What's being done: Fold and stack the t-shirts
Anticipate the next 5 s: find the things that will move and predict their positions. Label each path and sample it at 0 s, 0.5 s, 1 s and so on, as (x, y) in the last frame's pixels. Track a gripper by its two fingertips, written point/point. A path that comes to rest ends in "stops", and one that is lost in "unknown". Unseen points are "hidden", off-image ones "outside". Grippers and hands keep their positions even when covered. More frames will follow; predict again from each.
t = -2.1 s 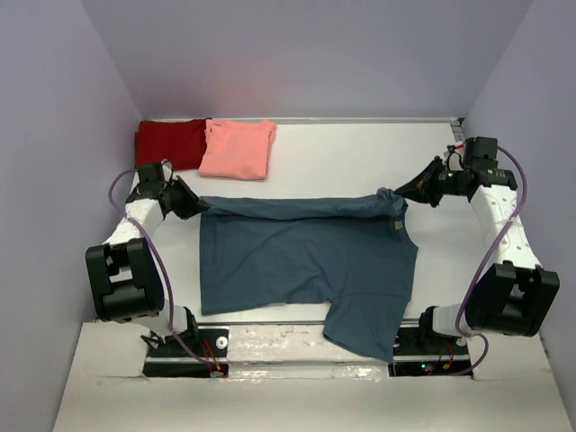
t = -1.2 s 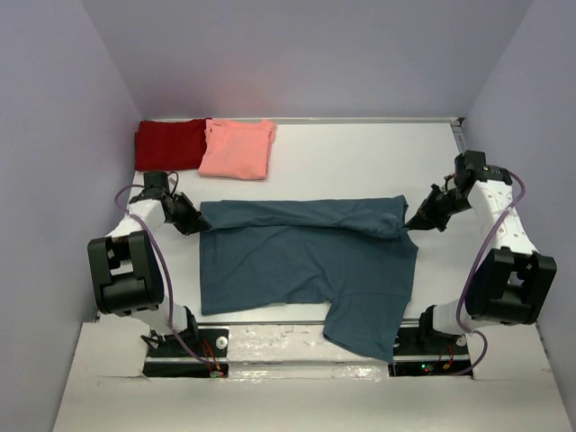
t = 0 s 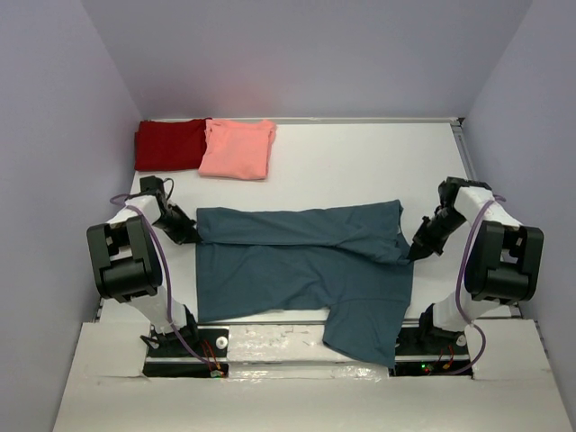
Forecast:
blue t-shirt: (312, 271) (311, 272) (311, 272) (311, 272) (311, 272) (311, 272) (311, 272) (311, 269) (311, 252) (312, 237) (312, 236)
left gripper: (203, 239)/(202, 241) (204, 236)/(197, 243) (205, 223)/(194, 234) (203, 211)/(192, 222) (212, 195)/(203, 206) (239, 206)/(235, 211) (247, 221)/(245, 223) (242, 220)/(240, 222) (243, 202)/(241, 205) (243, 188)/(242, 190) (245, 183)/(243, 185)
right gripper: (408, 258)/(409, 260) (401, 248)/(417, 262) (394, 224)/(406, 237) (384, 204)/(393, 214) (382, 203)/(390, 213) (382, 207)/(386, 212) (383, 210)/(384, 213) (385, 208)/(386, 211) (387, 193)/(387, 196) (387, 179)/(388, 181) (378, 170)/(383, 176)

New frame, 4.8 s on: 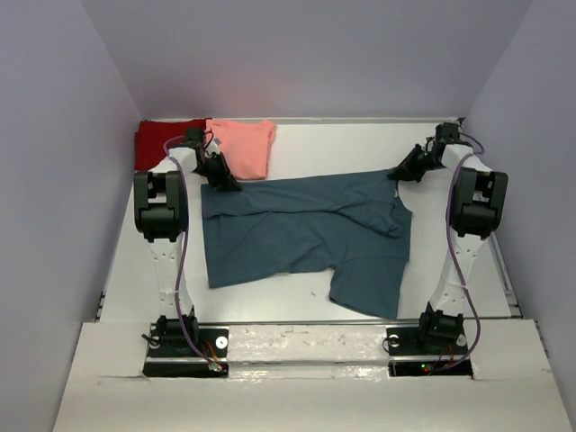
left gripper: (242, 189)/(240, 191) (249, 173)/(248, 175) (296, 184)/(294, 187) (302, 191)/(300, 193) (307, 197)/(305, 199) stops
right gripper: (387, 175)/(389, 178) (364, 162)/(373, 174) (355, 177)/(365, 190) (356, 185)/(362, 192) (357, 192)/(360, 195) (356, 196)/(361, 198) (356, 203)/(366, 211) (332, 227)/(345, 236) (327, 225)/(340, 232) (343, 222)/(358, 225) (349, 248)/(364, 252)

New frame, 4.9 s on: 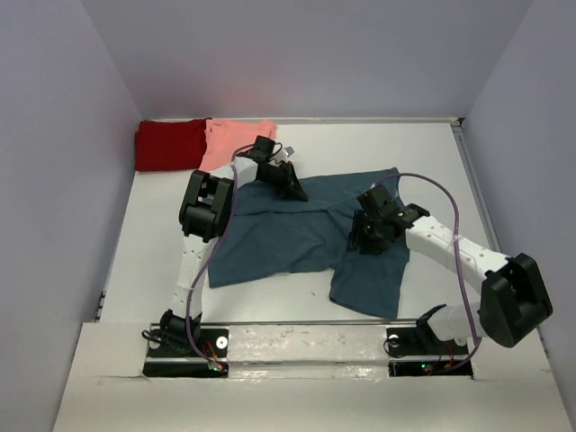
right gripper: (349, 249)/(364, 253) (347, 244)/(362, 248) (344, 239)/(359, 243) (342, 233)/(356, 238) (336, 230)/(351, 235) (330, 227)/(346, 233) (329, 226)/(346, 232) (348, 230)/(369, 237) (363, 241)/(383, 248) (370, 252)/(389, 259) (366, 250)/(386, 256)

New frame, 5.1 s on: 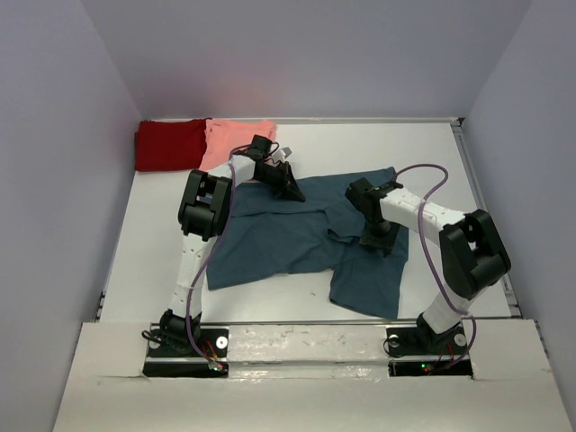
right gripper: (365, 249)/(385, 256) (365, 240)/(380, 246) (372, 239)/(376, 241) (377, 241)/(390, 245) (386, 226)/(407, 239) (382, 221)/(393, 230) (376, 219)/(383, 226) (370, 233)/(374, 240) (366, 234)/(371, 242) (361, 237)/(373, 243) (359, 240)/(376, 244)

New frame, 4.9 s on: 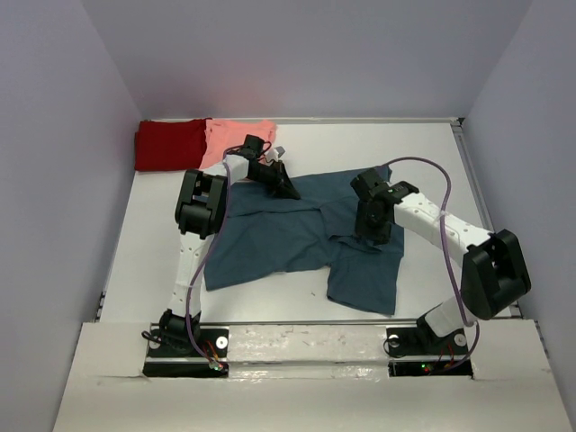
right gripper: (357, 240)/(375, 245) (364, 238)/(377, 240) (364, 234)/(371, 235) (364, 229)/(367, 230) (363, 237)/(366, 238) (356, 258)/(368, 258) (367, 228)/(381, 233) (366, 215)/(375, 222) (358, 213)/(361, 216) (355, 202)/(357, 204) (355, 198)/(356, 200)

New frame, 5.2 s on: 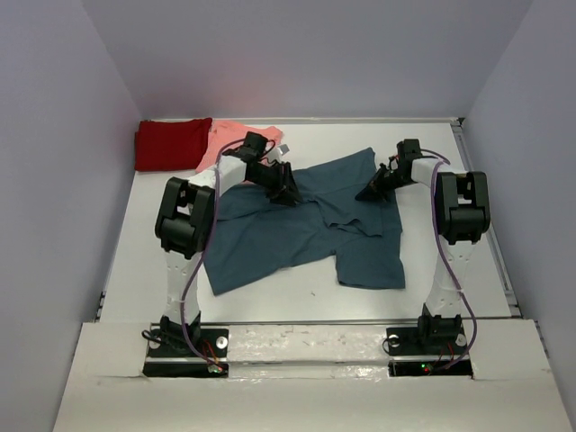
left gripper: (302, 200)/(295, 206) (319, 212)/(308, 213) (333, 223)/(318, 218) (339, 228)/(324, 222) (339, 227)/(328, 222) (337, 225)/(332, 223) (336, 229)/(324, 225) (328, 224)/(325, 223) (326, 224)/(321, 222) (326, 229)/(316, 223) (321, 228)/(307, 221)

